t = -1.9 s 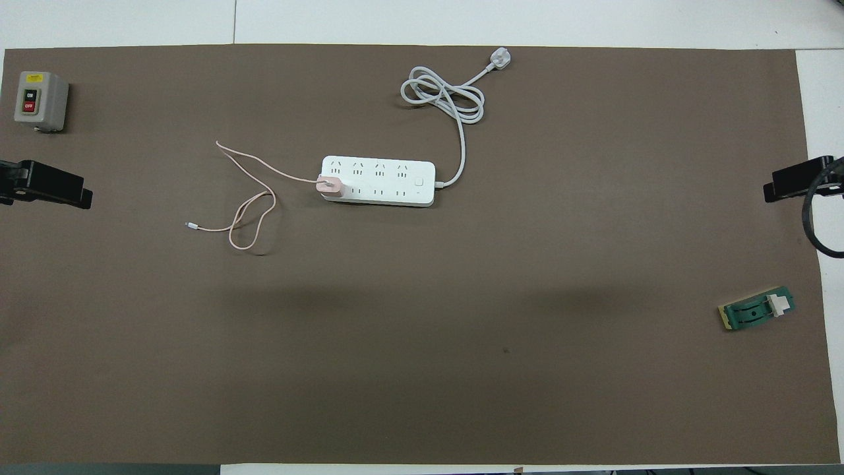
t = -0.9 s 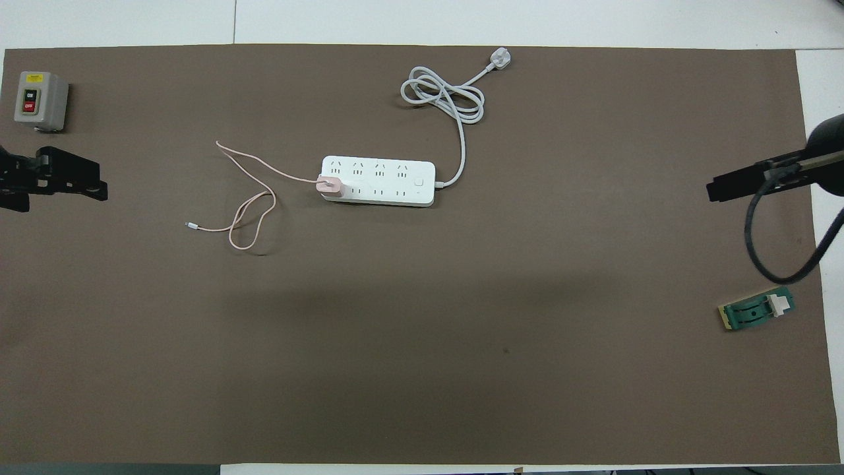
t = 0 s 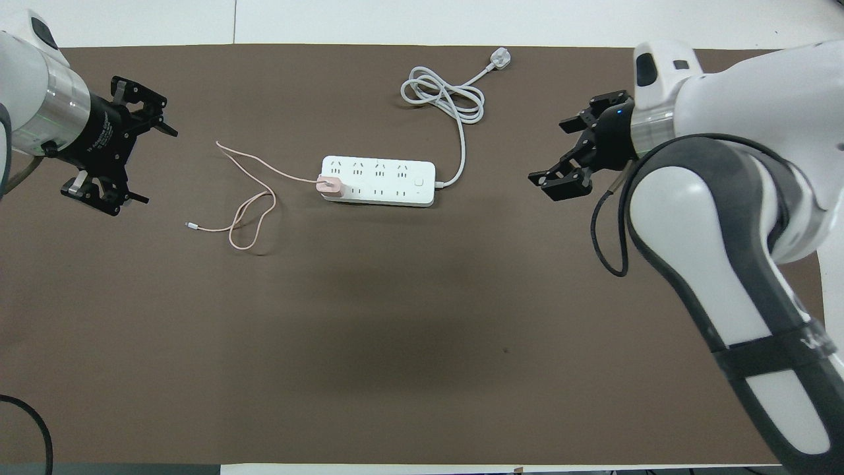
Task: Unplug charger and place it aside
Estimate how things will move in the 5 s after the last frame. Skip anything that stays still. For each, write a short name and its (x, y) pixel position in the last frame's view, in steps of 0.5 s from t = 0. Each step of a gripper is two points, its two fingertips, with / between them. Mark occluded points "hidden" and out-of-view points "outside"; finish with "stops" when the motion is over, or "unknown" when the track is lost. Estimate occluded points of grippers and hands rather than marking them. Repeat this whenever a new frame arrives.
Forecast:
robot's left gripper: (167, 133)/(143, 194) (223, 129)/(215, 187) (307, 139)/(305, 190) (327, 141)/(325, 189) (326, 145)/(324, 190) (335, 145)/(333, 191) (333, 168)/(330, 214) (331, 170)/(328, 216) (331, 168)/(328, 213) (330, 165)/(326, 210) (330, 174)/(327, 202)
robot's right gripper: (548, 134)/(522, 182) (487, 140)/(470, 186) (460, 140)/(453, 188) (424, 165)/(425, 211) (420, 162)/(422, 206) stops

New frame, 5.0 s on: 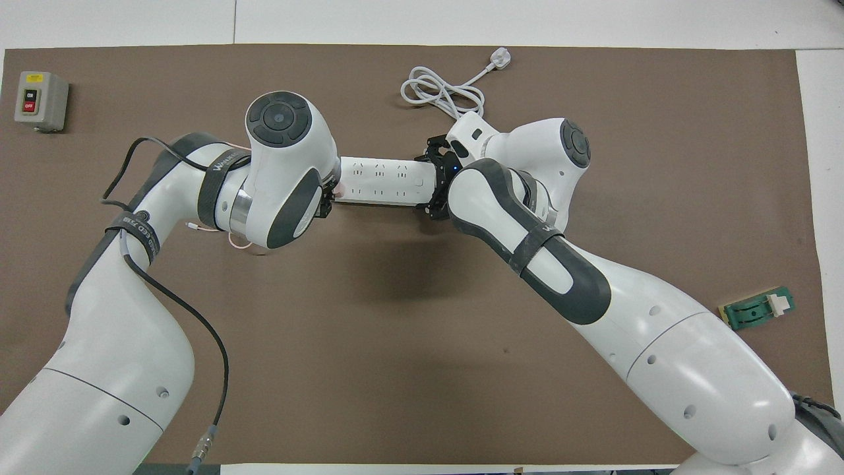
pink charger with cable: (330, 186) (329, 185) (324, 180) (312, 172) (252, 193) (216, 250) (164, 303) (170, 298) (174, 295) (188, 291) (186, 277)
robot's left gripper: (330, 177)/(328, 200) (330, 180)/(328, 195) (316, 167)/(313, 183) (304, 162)/(300, 178) (256, 178)/(242, 190) (214, 263)/(196, 269) (178, 296)/(161, 298) (181, 292)/(166, 292) (183, 289)/(168, 290) (192, 279)/(169, 280) (193, 280)/(151, 282)
robot's right gripper: (418, 162)/(420, 204) (418, 162)/(420, 204) (418, 162)/(420, 204) (417, 162)/(418, 206) (415, 142)/(416, 189) (476, 114)/(473, 167) (565, 107)/(543, 160) (688, 123)/(645, 162) (691, 165)/(628, 181) (802, 187)/(732, 190) (820, 196)/(747, 200)

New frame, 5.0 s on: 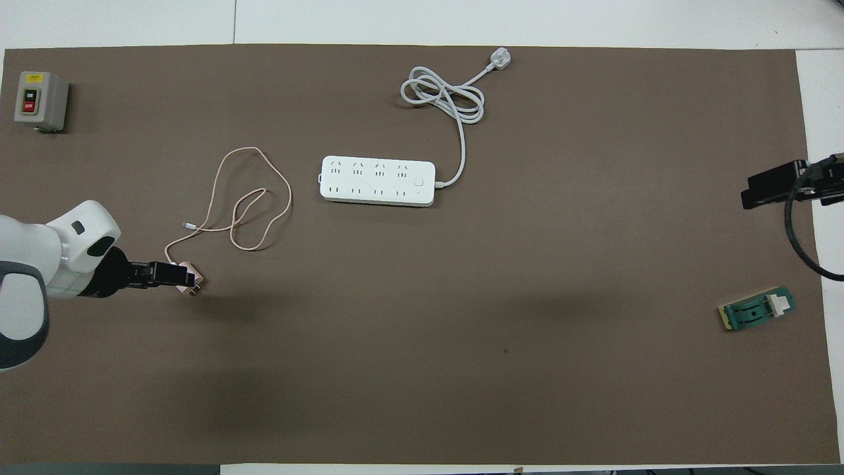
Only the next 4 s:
robot's left gripper: (195, 281)/(154, 283) (146, 269)/(100, 275) (59, 231)/(0, 252) (22, 200)/outside (43, 199)/outside (61, 207)/outside (75, 209)/(1, 216) (91, 227)/(22, 231) (92, 229)/(21, 231)
robot's right gripper: (821, 197)/(748, 200) (773, 192)/(703, 201) (774, 200)/(703, 212) (778, 201)/(708, 210) outside/(778, 195) (840, 193)/(769, 195) stops

